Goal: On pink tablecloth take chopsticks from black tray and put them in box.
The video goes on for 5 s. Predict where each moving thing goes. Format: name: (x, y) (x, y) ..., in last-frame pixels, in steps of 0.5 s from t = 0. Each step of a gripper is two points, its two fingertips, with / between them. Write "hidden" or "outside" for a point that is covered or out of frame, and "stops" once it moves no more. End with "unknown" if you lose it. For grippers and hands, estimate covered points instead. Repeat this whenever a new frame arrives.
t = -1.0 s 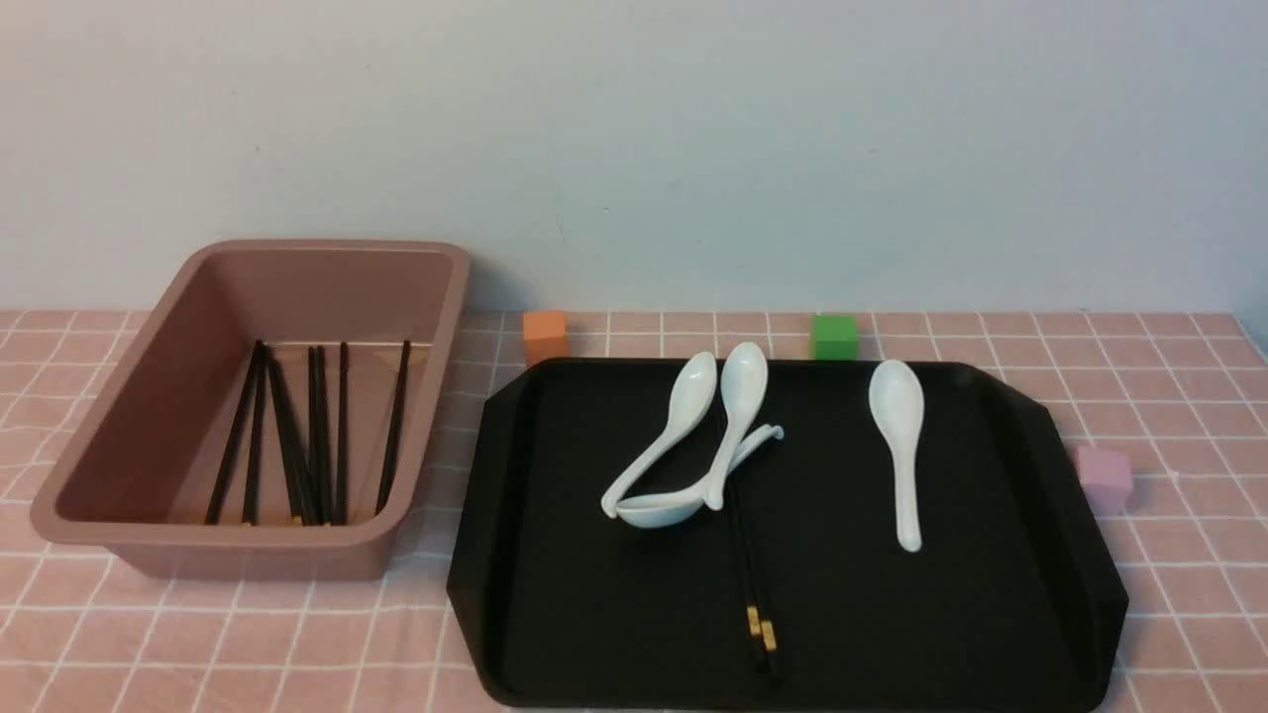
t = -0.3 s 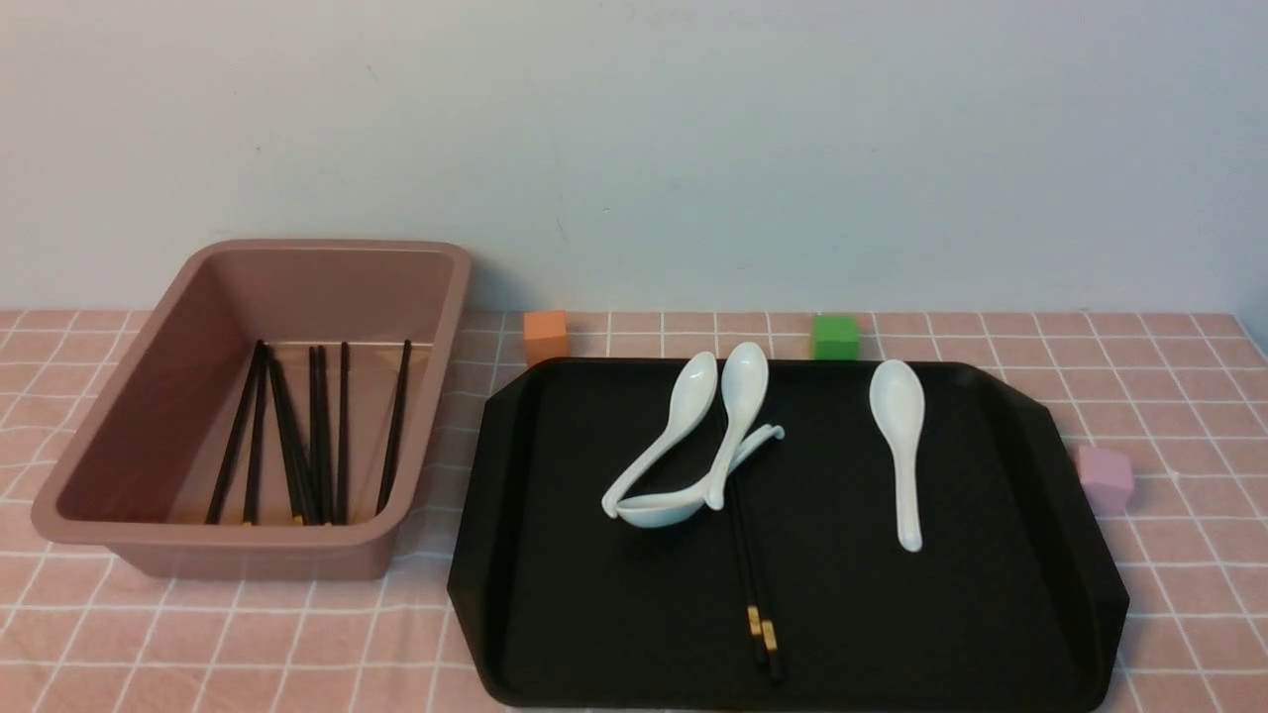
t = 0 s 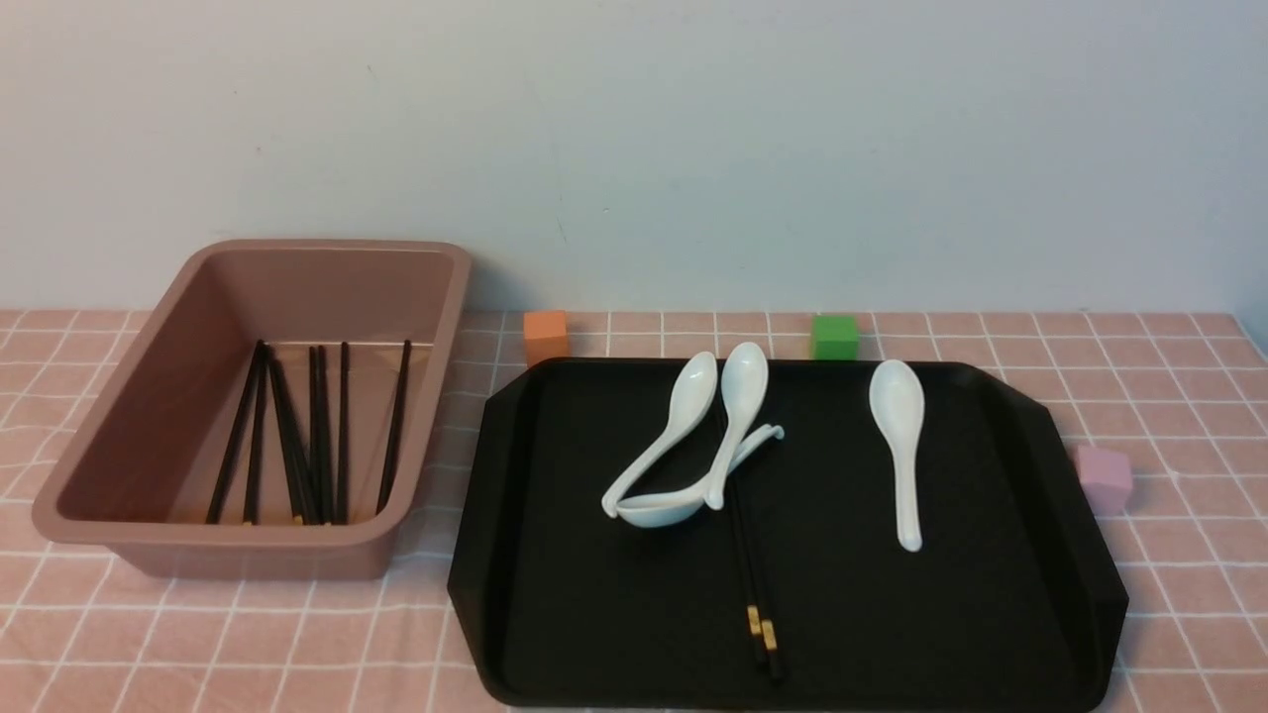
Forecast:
white ceramic spoon: (737, 418) (737, 418) (737, 418) (737, 418) hidden hidden hidden hidden hidden hidden (820, 422)
robot's left gripper: outside outside/(52, 696) (139, 639)/(140, 638) (454, 610)/(454, 610) (775, 650)/(787, 651) (735, 557)/(803, 563) (705, 566)/(770, 569) (703, 557)/(763, 563) (708, 573)/(762, 579) (722, 590)/(741, 592) (703, 597)/(722, 602)

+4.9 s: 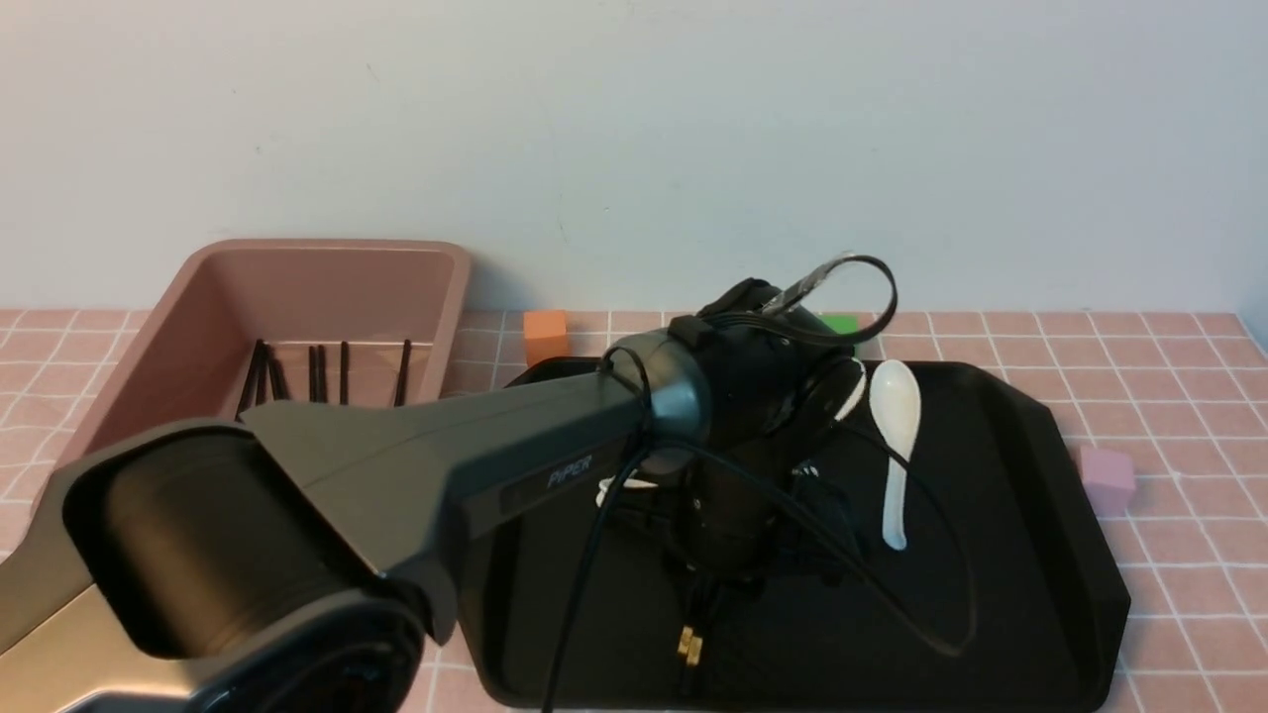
black chopstick with gold band: (735, 553) (765, 527) (688, 368) (451, 387) (265, 404) (282, 413) (299, 422) (313, 430) stops
black chopstick with gold band: (745, 558) (775, 533) (697, 374) (462, 390) (277, 404) (292, 416) (308, 427) (321, 436) stops
white ceramic spoon: (820, 422) hidden (846, 446) (844, 445) (841, 443) (834, 442) stops
white ceramic spoon: (699, 481) (699, 507) (735, 547) stops
robot's left gripper: (704, 599)/(723, 602) (748, 564)/(769, 570) (660, 383)/(684, 388) (228, 385)/(252, 382) (224, 414)/(284, 408) (71, 236)/(99, 229) outside outside outside outside outside

